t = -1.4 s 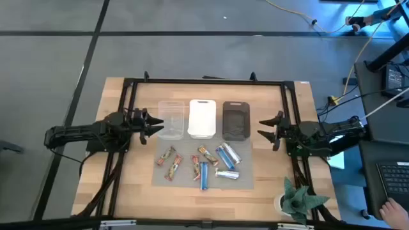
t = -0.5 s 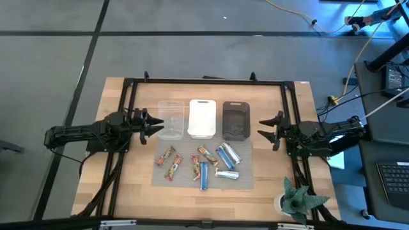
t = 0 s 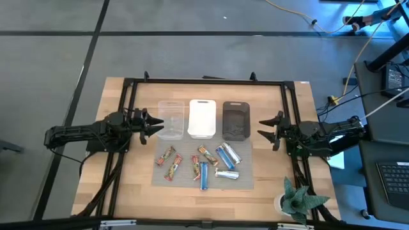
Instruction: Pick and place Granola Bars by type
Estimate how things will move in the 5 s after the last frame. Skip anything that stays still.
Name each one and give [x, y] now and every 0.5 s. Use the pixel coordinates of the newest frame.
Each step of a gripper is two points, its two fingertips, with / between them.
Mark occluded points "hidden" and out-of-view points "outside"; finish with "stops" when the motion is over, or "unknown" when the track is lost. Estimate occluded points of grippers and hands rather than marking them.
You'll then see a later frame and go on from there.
robot's right gripper: [257, 131]/[259, 122] [257, 131]/[259, 122] [257, 131]/[259, 122] [257, 130]/[259, 122] [259, 130]/[259, 122] [257, 123]/[259, 113] [239, 141]/[244, 132] [232, 158]/[239, 151] [231, 161]/[238, 154] [236, 158]/[243, 151] [232, 158]/[239, 151]

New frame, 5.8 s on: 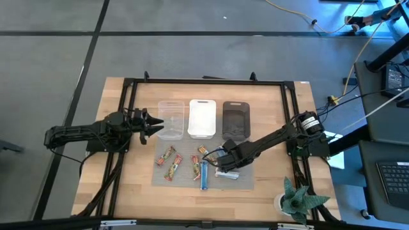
robot's right gripper: [230, 159]/[237, 154] [231, 160]/[237, 155] [232, 160]/[236, 156] [234, 159]/[239, 155] [216, 155]/[220, 151] [225, 138]/[229, 133] [232, 160]/[235, 155] [235, 165]/[239, 158] [236, 163]/[241, 156] [239, 158]/[243, 152] [242, 154]/[247, 149]

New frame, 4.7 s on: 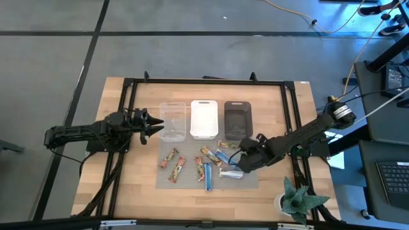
gold and silver granola bar: [230, 145] [230, 145] [230, 145] [230, 145] [230, 145] [230, 145] [229, 147] [228, 147] [228, 147] [227, 151] [221, 155]
robot's right gripper: [241, 154]/[246, 149] [243, 152]/[248, 147] [236, 157]/[244, 147] [233, 156]/[238, 146] [233, 154]/[239, 145] [233, 154]/[238, 147] [234, 153]/[236, 149] [235, 153]/[236, 150] [235, 153]/[236, 150] [233, 154]/[234, 152] [227, 156]/[228, 154]

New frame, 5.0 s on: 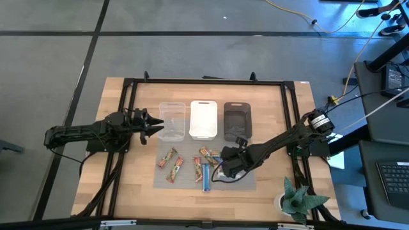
gold and silver granola bar: [221, 155] [229, 130] [233, 122] [236, 121] [237, 124] hidden [237, 127] stops
robot's left gripper: [164, 122]/[164, 127] [164, 122]/[164, 127] [164, 122]/[164, 127] [164, 122]/[164, 127] [164, 122]/[164, 127] [164, 122]/[164, 127] [164, 122]/[164, 127] [164, 120]/[164, 125] [163, 116]/[163, 126] [164, 116]/[164, 127] [166, 138]/[172, 148]
robot's right gripper: [227, 156]/[228, 154] [236, 133]/[237, 131] [243, 126]/[246, 125] [240, 127]/[242, 126] [240, 130]/[243, 129] [235, 132]/[239, 128] [222, 148]/[224, 142] [240, 146]/[241, 140] [254, 136]/[255, 130] [255, 135]/[256, 129] [256, 130]/[257, 124]

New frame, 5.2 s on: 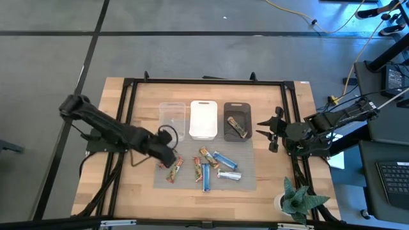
red and green granola bar: [167, 158] [167, 158] hidden hidden hidden hidden hidden [170, 139] [174, 125] hidden [171, 124]
robot's left gripper: [164, 148]/[172, 157] [161, 155]/[171, 163] [164, 159]/[174, 167] [165, 160]/[172, 166] [166, 160]/[171, 164] [167, 160]/[171, 163] [168, 161]/[171, 163] [174, 146]/[177, 147] [172, 127]/[175, 128] [170, 125]/[174, 125] [170, 125]/[173, 126]

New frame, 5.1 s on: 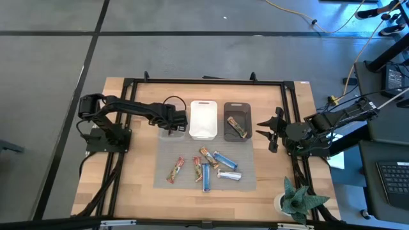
robot's left gripper: [169, 125]/[174, 126] [171, 120]/[177, 122] [177, 140]/[181, 143] [185, 157]/[187, 162] [186, 157]/[188, 164] [187, 154]/[188, 160] stops
robot's right gripper: [256, 131]/[257, 125] [256, 131]/[257, 125] [256, 131]/[257, 125] [251, 140]/[251, 133] [238, 151]/[237, 145] [233, 173]/[233, 167] [226, 172]/[227, 166] [227, 166]/[229, 161] stops

